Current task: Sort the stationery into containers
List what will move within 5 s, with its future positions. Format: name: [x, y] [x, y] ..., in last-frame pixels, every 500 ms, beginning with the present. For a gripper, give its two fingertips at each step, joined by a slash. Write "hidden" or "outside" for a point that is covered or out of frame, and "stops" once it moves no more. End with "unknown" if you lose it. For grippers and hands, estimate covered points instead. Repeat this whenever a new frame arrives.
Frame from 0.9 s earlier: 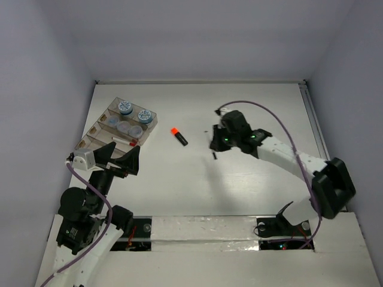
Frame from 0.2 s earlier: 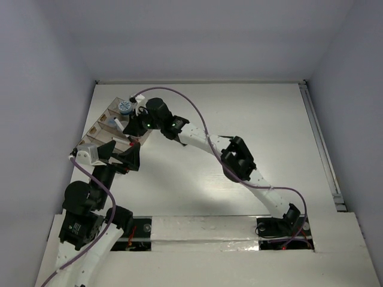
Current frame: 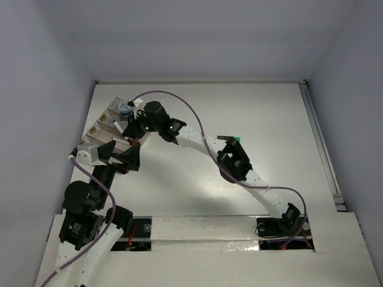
white marker with black cap: [123, 133] [117, 144] [116, 145] [116, 145] [116, 145] hidden hidden [116, 145] stops
orange-capped highlighter: hidden hidden [179, 136] [173, 137] [143, 142] [107, 146] [111, 146] hidden hidden hidden hidden
green-capped highlighter: [229, 139] [229, 139] hidden hidden hidden [229, 139] [229, 139] [229, 139] [229, 139] [228, 139] [215, 140]
right gripper: [122, 135]/[126, 134] [121, 145]/[124, 142] [165, 127]/[178, 131] [169, 142]/[176, 139] [140, 145]/[145, 142] [107, 149]/[110, 145] [111, 151]/[114, 146] [142, 158]/[149, 160] [219, 142]/[229, 141] [224, 142]/[230, 139] [214, 143]/[218, 140]

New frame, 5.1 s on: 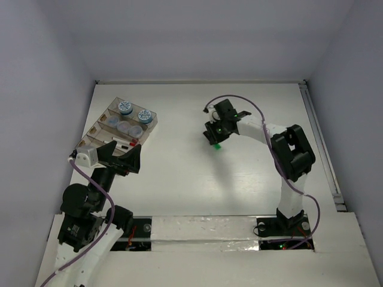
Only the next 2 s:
green-capped highlighter: [211, 141] [126, 143] [114, 146] hidden [114, 164]
left gripper: [116, 141]/[141, 144] [116, 140]/[141, 142] [115, 139]/[139, 141] [112, 138]/[138, 139] [112, 134]/[137, 134]
right gripper: [210, 144]/[214, 141] [126, 148]/[129, 144] [119, 153]/[124, 150] [133, 157]/[144, 162] [191, 148]/[208, 147]

